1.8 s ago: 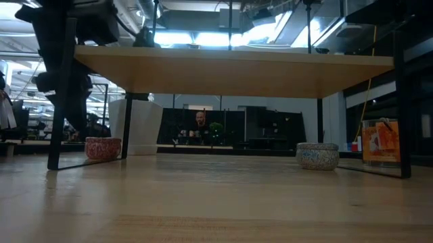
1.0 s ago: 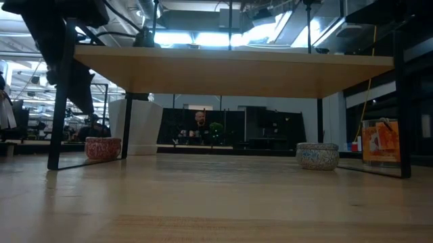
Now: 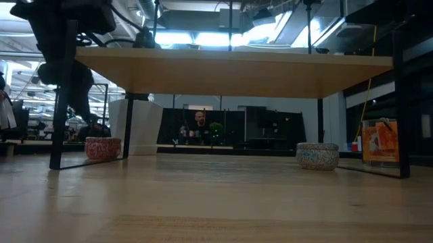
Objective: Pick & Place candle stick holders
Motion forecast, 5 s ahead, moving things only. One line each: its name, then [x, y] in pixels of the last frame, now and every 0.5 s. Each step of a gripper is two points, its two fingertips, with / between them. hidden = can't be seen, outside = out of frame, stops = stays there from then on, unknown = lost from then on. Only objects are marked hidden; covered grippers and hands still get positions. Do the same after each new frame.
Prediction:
red patterned ceramic pot: [103, 148] [103, 148] [103, 148] [103, 148] [103, 148] [103, 148] [103, 148] [93, 149] [77, 150] [60, 151] [53, 151]
robot's left gripper: [89, 121]/[89, 121] [79, 128]/[79, 128] [85, 117]/[85, 117] [99, 88]/[99, 88] [96, 117]/[96, 117] [96, 133]/[96, 133] [107, 137]/[107, 137] [110, 145]/[110, 145] [106, 145]/[106, 145] [88, 145]/[88, 145] [81, 146]/[81, 146]

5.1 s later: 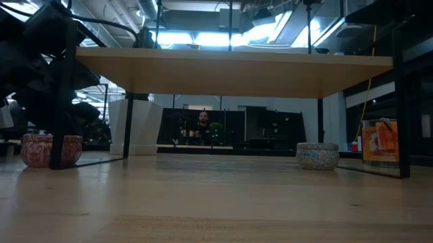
red patterned ceramic pot: [51, 151] [41, 152] [21, 153] [11, 153] stops
robot's left gripper: [81, 146]/[81, 146] [63, 149]/[63, 149] [37, 149]/[37, 149] outside [6, 96]/[6, 96] outside outside outside outside outside outside
robot's right gripper: [347, 16]/[346, 17] [347, 16]/[346, 17] [347, 16]/[346, 17] [347, 16]/[346, 17] [347, 16]/[346, 17] [347, 16]/[346, 17] [347, 16]/[346, 17] [347, 16]/[346, 17] [347, 16]/[346, 17] outside outside

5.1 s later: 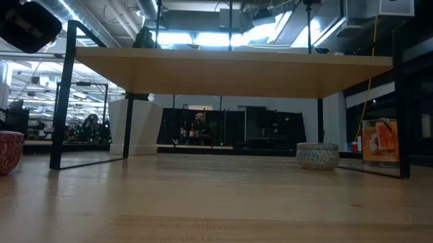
robot's left gripper: outside outside outside [9, 22]/outside [1, 32]/outside outside outside [5, 38]/outside outside outside [13, 100]/outside

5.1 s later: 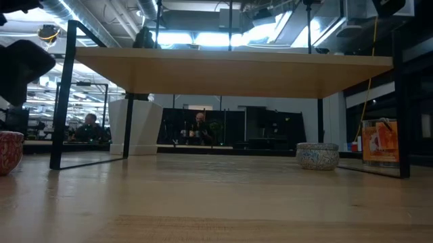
red patterned ceramic pot: [8, 154] [8, 154] [8, 154] [9, 154] [5, 153] [4, 86] hidden hidden [148, 18] [143, 41] [142, 46]
robot's left gripper: [18, 100]/outside [20, 125]/outside [9, 158]/outside [10, 157]/outside [2, 156]/outside outside outside outside [157, 29]/[153, 4] [150, 51]/[149, 38] [148, 55]/[146, 43]

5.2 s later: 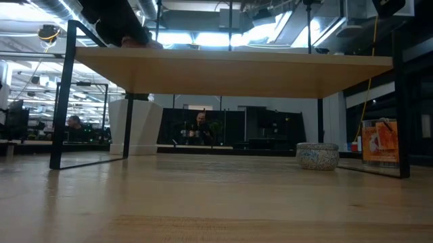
robot's left gripper: [148, 56]/[147, 43] [150, 49]/[146, 34] [139, 15]/outside [134, 21]/[120, 12] [143, 40]/[140, 39] [135, 33]/[133, 32] [143, 7]/[143, 7] [161, 16]/[164, 13] [157, 10]/outside [139, 25]/[140, 20] [152, 42]/[156, 39]

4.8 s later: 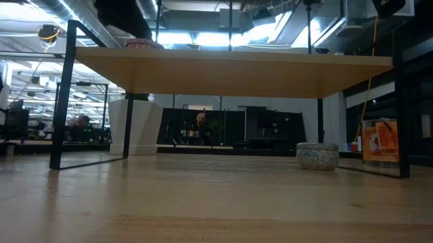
thin black candlestick holder: [158, 24] [161, 24] [161, 24] [176, 24] [190, 24] [202, 24] [210, 24] [220, 25] [229, 25] [235, 25] [237, 25]
thin black candlestick holder: [230, 24] [230, 24] [230, 24] [232, 24] [233, 24] [235, 24] [239, 25] [250, 25] [262, 25] [270, 26] [272, 26]
robot's left gripper: [147, 38]/[150, 35] [162, 41]/[164, 36] [163, 38]/[164, 36] [182, 27]/[182, 27] [198, 31]/[198, 31] [209, 35]/[209, 35] [213, 34]/[213, 34] [228, 34]/[228, 33] [234, 31]/[234, 30] [240, 31]/[240, 31] [237, 31]/[237, 31]

